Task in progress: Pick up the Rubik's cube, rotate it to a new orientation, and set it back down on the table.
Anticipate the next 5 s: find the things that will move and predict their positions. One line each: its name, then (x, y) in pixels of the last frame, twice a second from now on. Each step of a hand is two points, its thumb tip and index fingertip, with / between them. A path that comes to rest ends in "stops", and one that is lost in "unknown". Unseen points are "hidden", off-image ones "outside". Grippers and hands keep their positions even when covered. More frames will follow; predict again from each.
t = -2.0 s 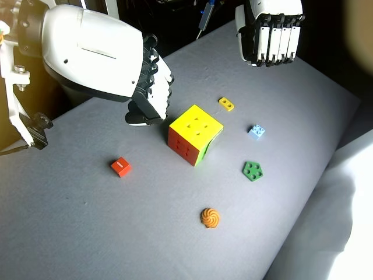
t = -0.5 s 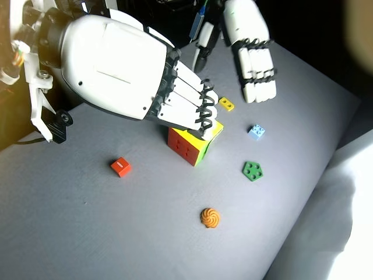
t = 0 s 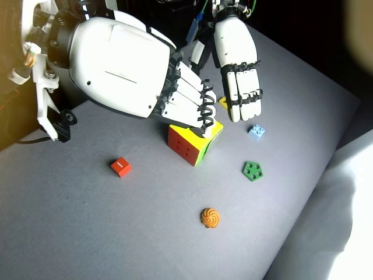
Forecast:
Rubik's cube: (195, 135) (195, 135) (195, 137) (195, 137) (195, 137) (195, 137) (195, 137) (194, 138) (193, 139) (193, 137) (205, 131)
left robot hand: (180, 64)/(212, 100) (175, 65)/(210, 99) (175, 62)/(210, 95) (175, 61)/(210, 94) (175, 61)/(210, 92) (175, 61)/(210, 92) (175, 60)/(210, 92) (175, 61)/(211, 92) (175, 61)/(211, 92) (169, 64)/(211, 93) (151, 78)/(206, 93)
right robot hand: (193, 77)/(235, 121) (190, 87)/(226, 139) (189, 100)/(226, 150) (188, 103)/(225, 152) (185, 106)/(222, 155) (184, 108)/(222, 159) (184, 110)/(223, 161) (184, 111)/(219, 159) (185, 113)/(215, 157) (188, 111)/(215, 153) (199, 100)/(229, 149)

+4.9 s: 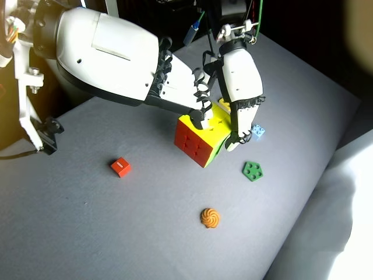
Rubik's cube: (205, 132) (205, 129) (205, 129) (207, 129) (207, 129) (209, 128) (212, 128) (214, 128) (215, 128) (216, 128) (220, 128)
left robot hand: (154, 75)/(207, 92) (135, 92)/(200, 96) (127, 117)/(194, 110) (128, 123)/(196, 113) (128, 119)/(193, 104) (130, 122)/(192, 106) (127, 132)/(189, 112) (129, 141)/(189, 119) (135, 141)/(191, 124) (138, 139)/(194, 124) (140, 138)/(197, 122)
right robot hand: (199, 100)/(229, 149) (196, 97)/(231, 147) (194, 100)/(232, 147) (195, 99)/(234, 146) (195, 99)/(234, 146) (197, 100)/(237, 146) (199, 101)/(241, 145) (201, 102)/(244, 146) (201, 102)/(245, 146) (202, 102)/(246, 146) (205, 102)/(250, 145)

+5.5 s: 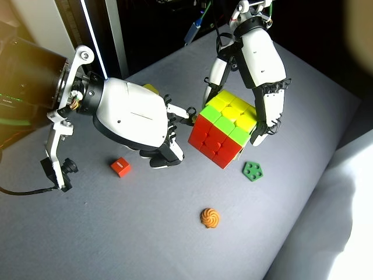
Rubik's cube: (223, 128) (225, 129) (227, 129) (228, 129) (226, 129) (218, 128) (213, 129) (213, 130) (212, 131) (210, 132) (204, 131)
left robot hand: (143, 138)/(200, 121) (146, 137)/(201, 120) (149, 136)/(203, 118) (152, 135)/(205, 116) (153, 132)/(210, 112) (157, 130)/(223, 110) (146, 126)/(216, 100) (131, 123)/(201, 90) (133, 124)/(204, 89) (135, 114)/(207, 83) (134, 111)/(206, 83)
right robot hand: (207, 103)/(254, 145) (208, 103)/(256, 144) (209, 103)/(257, 144) (210, 103)/(258, 144) (209, 102)/(256, 144) (204, 100)/(245, 146) (200, 99)/(240, 147) (200, 101)/(239, 148) (203, 104)/(237, 149) (204, 106)/(231, 150) (200, 106)/(223, 149)

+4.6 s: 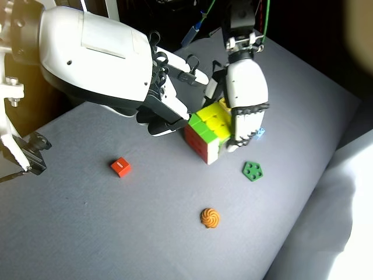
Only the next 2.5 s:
Rubik's cube: (209, 132) (204, 131) (203, 132) (201, 134) (200, 134) (198, 135)
left robot hand: (135, 113)/(207, 82) (134, 111)/(206, 83) (135, 109)/(203, 84) (136, 106)/(197, 87) (138, 103)/(190, 86) (140, 100)/(184, 85)
right robot hand: (205, 106)/(230, 150) (199, 106)/(223, 149) (197, 107)/(225, 151) (201, 106)/(233, 144) (218, 94)/(238, 118) (235, 82)/(244, 93)

